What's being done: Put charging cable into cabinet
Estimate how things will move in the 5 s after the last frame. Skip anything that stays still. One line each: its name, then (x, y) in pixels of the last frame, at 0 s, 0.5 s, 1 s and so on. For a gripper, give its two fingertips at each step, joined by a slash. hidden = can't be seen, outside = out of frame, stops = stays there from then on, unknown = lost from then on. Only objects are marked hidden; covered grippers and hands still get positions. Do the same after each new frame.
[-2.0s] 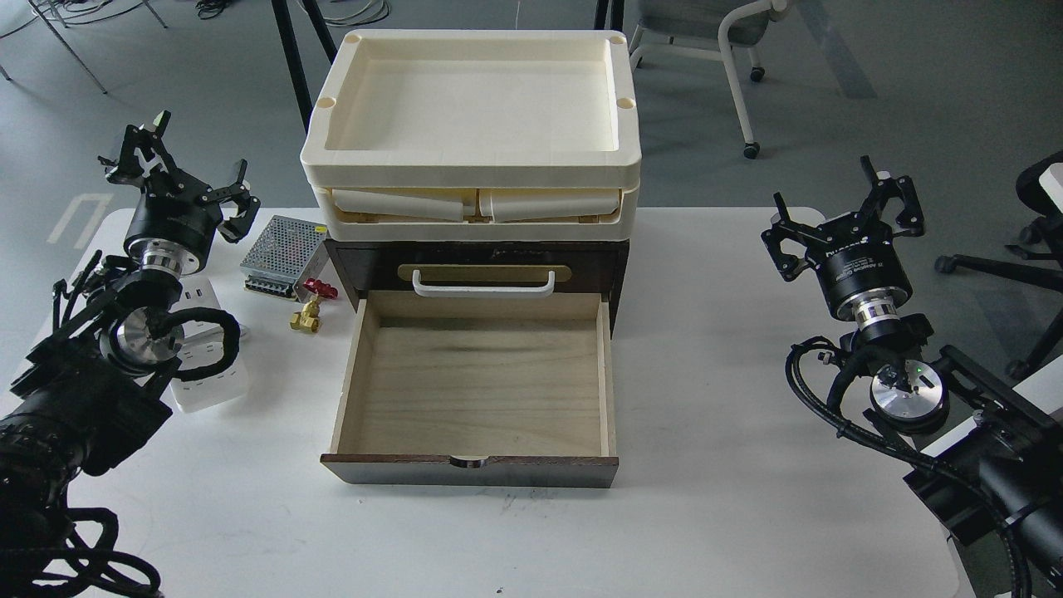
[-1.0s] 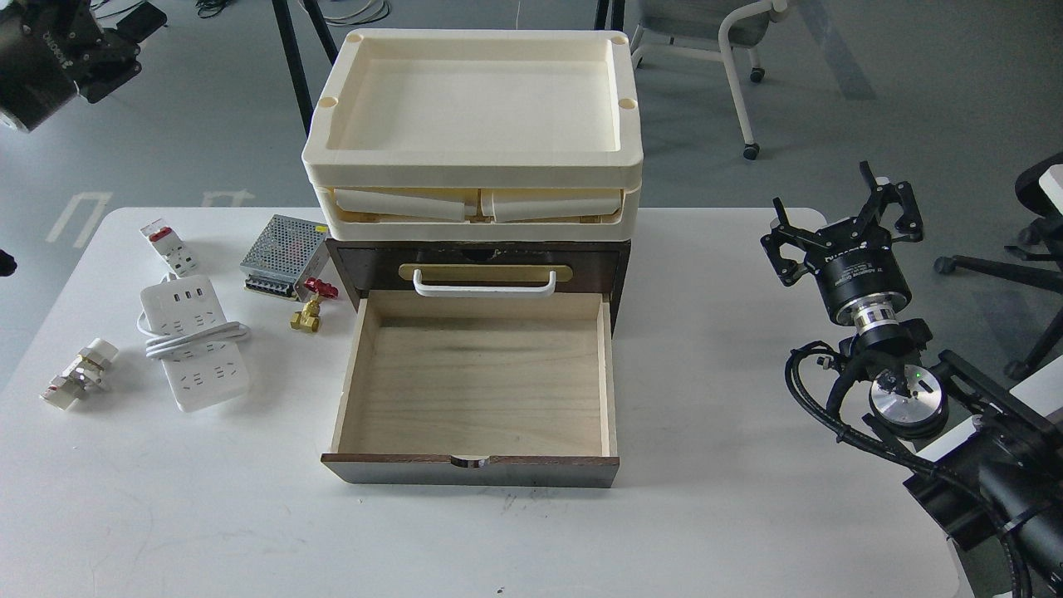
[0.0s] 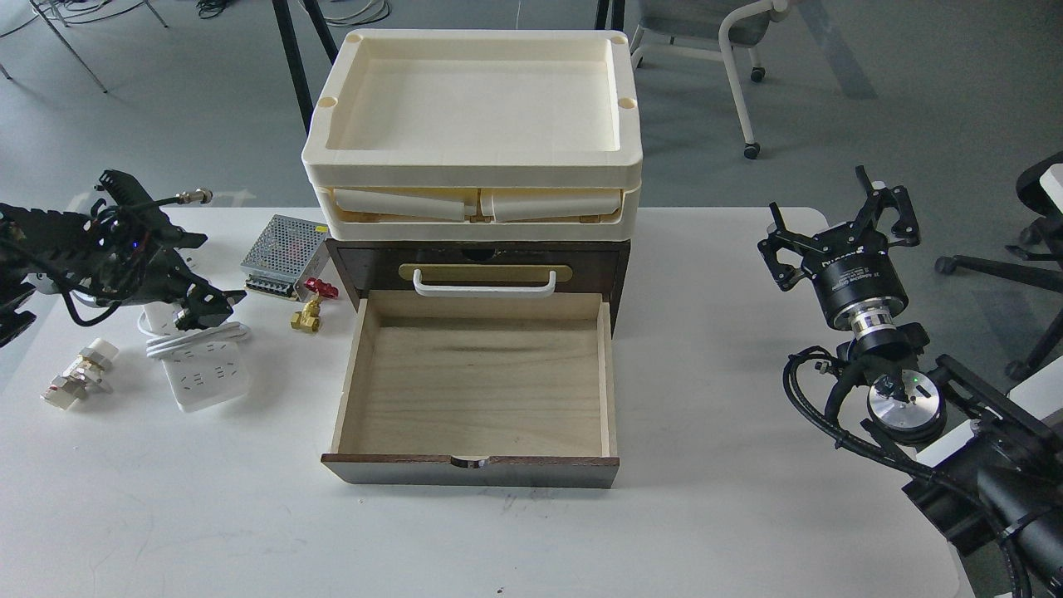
white power strip with coiled cable: (194, 342) (194, 342) (194, 342) (194, 342) (194, 342) (194, 340) (192, 331) (133, 289) (30, 169) (137, 39) (473, 136)
robot's left gripper: (232, 300)/(193, 252) (189, 336)/(164, 287) (200, 298)/(170, 250) (220, 348)/(192, 300) (225, 348)/(200, 302) (178, 343)/(169, 323) (170, 347)/(167, 342) (119, 306)/(117, 302) outside (142, 3)/outside (449, 131)/(449, 126)

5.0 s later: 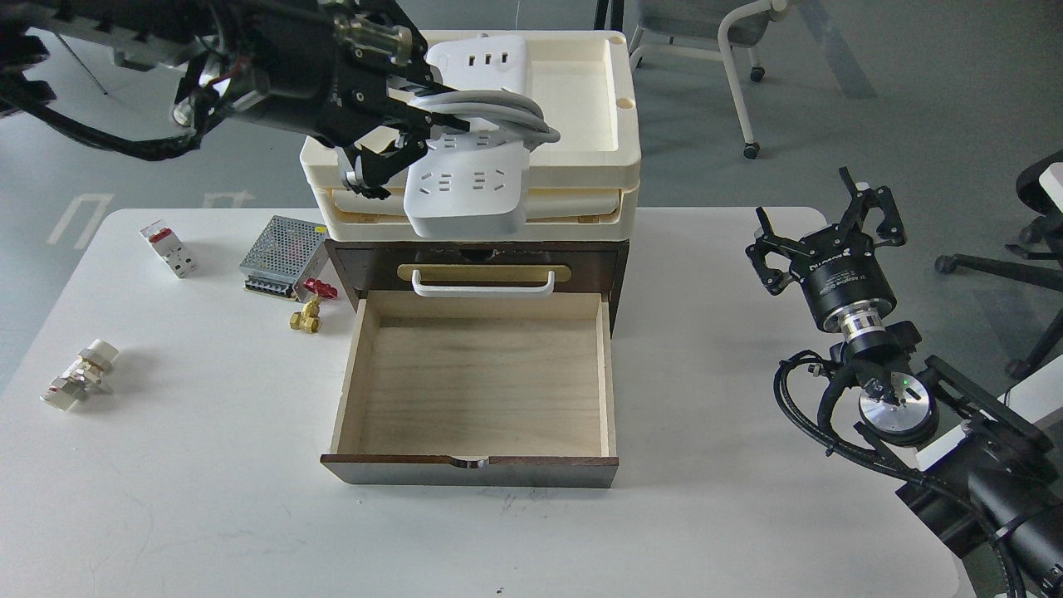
white power strip with coiled cable: (473, 136) (580, 324) (583, 404) (566, 352) (555, 384) (519, 360) (484, 362) (463, 382) stops
robot's left gripper: (449, 131)/(449, 126) (574, 300)/(576, 296) (569, 388)/(571, 385) (551, 339)/(552, 335) (539, 374)/(540, 370) (504, 352)/(505, 346) (467, 359)/(468, 350) (435, 376)/(436, 323) (424, 379)/(423, 298) outside outside

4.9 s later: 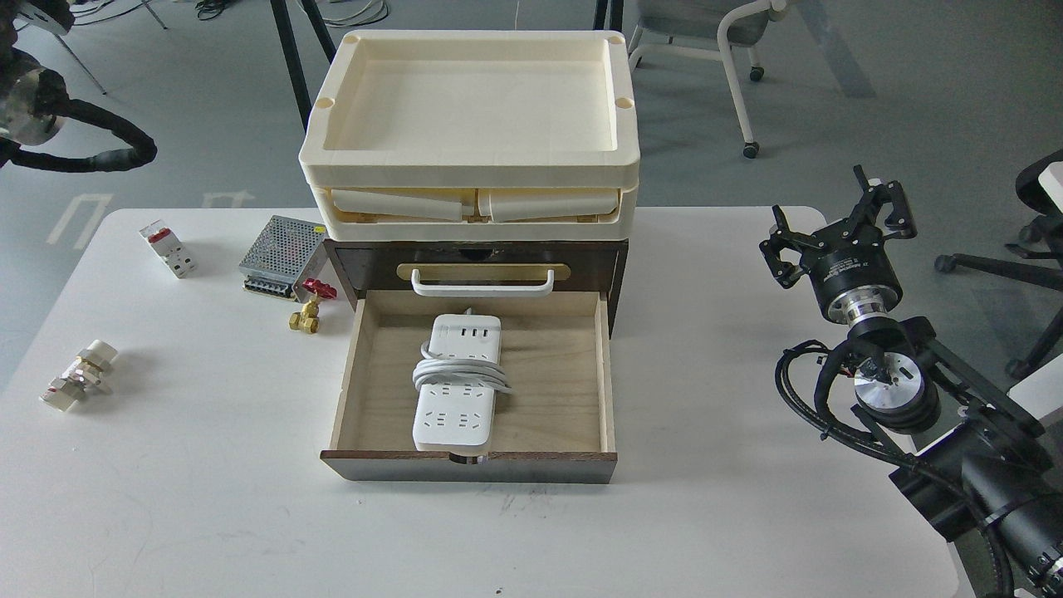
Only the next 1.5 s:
robot's left gripper: outside outside (95, 107)/(179, 155) unknown
robot's right gripper: (858, 174)/(782, 210) (865, 168)/(791, 207) (872, 155)/(793, 191) unknown

